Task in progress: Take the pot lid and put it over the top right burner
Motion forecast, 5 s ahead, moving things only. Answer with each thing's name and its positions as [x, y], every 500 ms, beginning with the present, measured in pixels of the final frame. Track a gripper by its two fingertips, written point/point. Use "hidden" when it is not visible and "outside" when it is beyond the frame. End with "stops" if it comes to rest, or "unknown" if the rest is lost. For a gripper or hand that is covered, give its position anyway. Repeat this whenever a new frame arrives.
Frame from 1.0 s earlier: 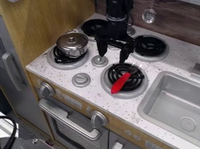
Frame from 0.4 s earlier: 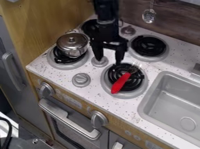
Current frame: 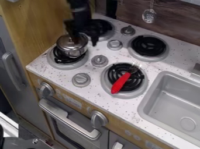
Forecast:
silver pot lid: [72, 41] [72, 41] [72, 42] [72, 42] [76, 40] [87, 36] [101, 35] [120, 41] [139, 46] [142, 47] [146, 48]
black robot gripper: [75, 43]/[94, 46] [70, 38]/[88, 41] [67, 39]/[84, 42] [64, 41]/[79, 44] [72, 42]/[81, 43] [84, 38]/[90, 39] [99, 38]/[103, 39] [118, 44]/[122, 45] [137, 49]/[141, 50] [140, 50]/[143, 52] [143, 50]/[147, 52]

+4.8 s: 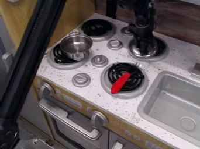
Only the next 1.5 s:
silver pot lid: [144, 48] [149, 49] [147, 54] [147, 54]
black robot gripper: [141, 51]/[144, 53] [144, 48]/[150, 52] [137, 43]/[155, 54] [127, 48]/[144, 57]

